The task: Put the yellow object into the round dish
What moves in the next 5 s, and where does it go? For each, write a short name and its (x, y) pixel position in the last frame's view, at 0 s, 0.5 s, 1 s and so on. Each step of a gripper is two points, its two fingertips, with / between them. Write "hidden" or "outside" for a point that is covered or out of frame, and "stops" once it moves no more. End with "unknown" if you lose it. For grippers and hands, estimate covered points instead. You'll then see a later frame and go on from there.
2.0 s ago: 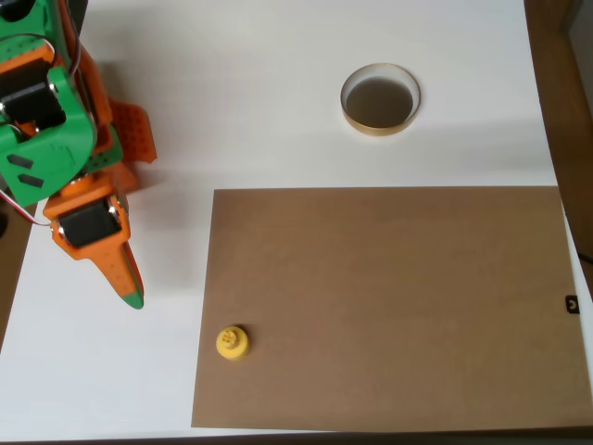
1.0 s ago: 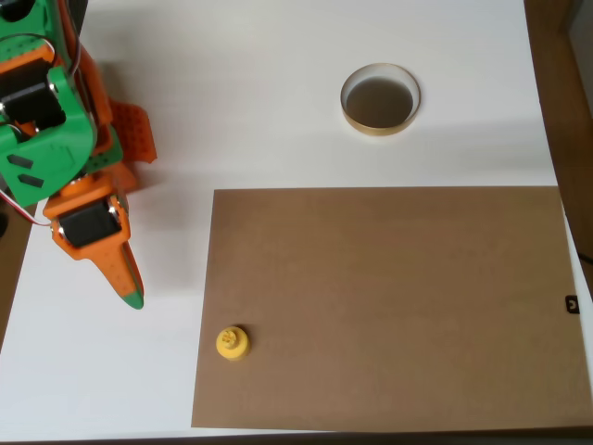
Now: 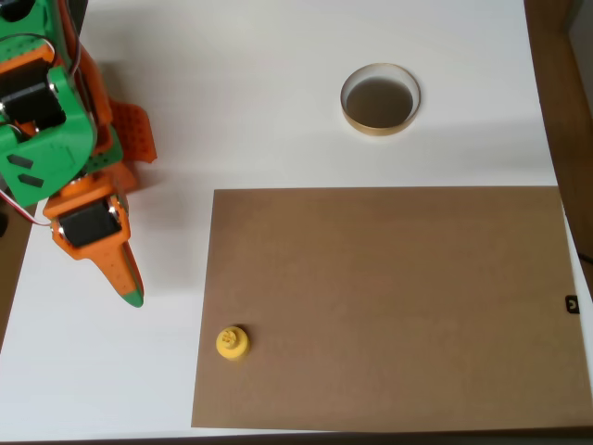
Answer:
gripper: (140, 303)/(140, 304) (141, 303)/(141, 304) (141, 303)/(141, 304) (142, 302)/(142, 302) (129, 308)/(129, 317) (137, 319)/(142, 349) (200, 301)/(224, 336) (212, 313)/(244, 355) (216, 316)/(249, 358) (223, 327)/(253, 363) (222, 335)/(235, 352)

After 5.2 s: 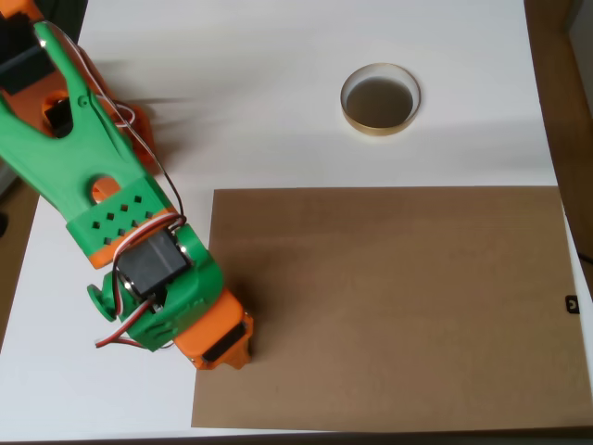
small yellow knobbed cylinder: hidden (262, 297) (287, 233) (320, 152) (341, 107) (357, 78) (376, 82) (378, 91) stops
gripper: (223, 337)/(234, 352) (231, 319)/(245, 332) (280, 235)/(299, 240) (311, 158)/(330, 156) (329, 112)/(347, 107) (348, 91)/(364, 85) (367, 95)/(383, 88) (367, 100)/(384, 93) (369, 97)/(401, 84) (337, 103)/(374, 85) (285, 169)/(327, 157)

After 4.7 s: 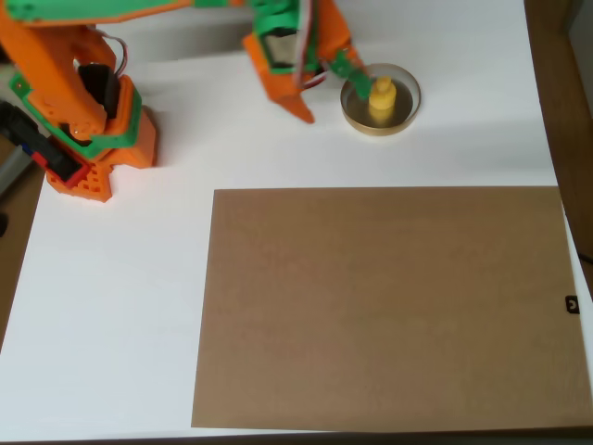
gripper: (316, 125)/(354, 108) (266, 206)/(308, 201) (226, 286)/(252, 302) (173, 317)/(182, 344) (163, 312)/(167, 336) (150, 302)/(152, 323) (151, 301)/(153, 324) (146, 303)/(146, 305) stops

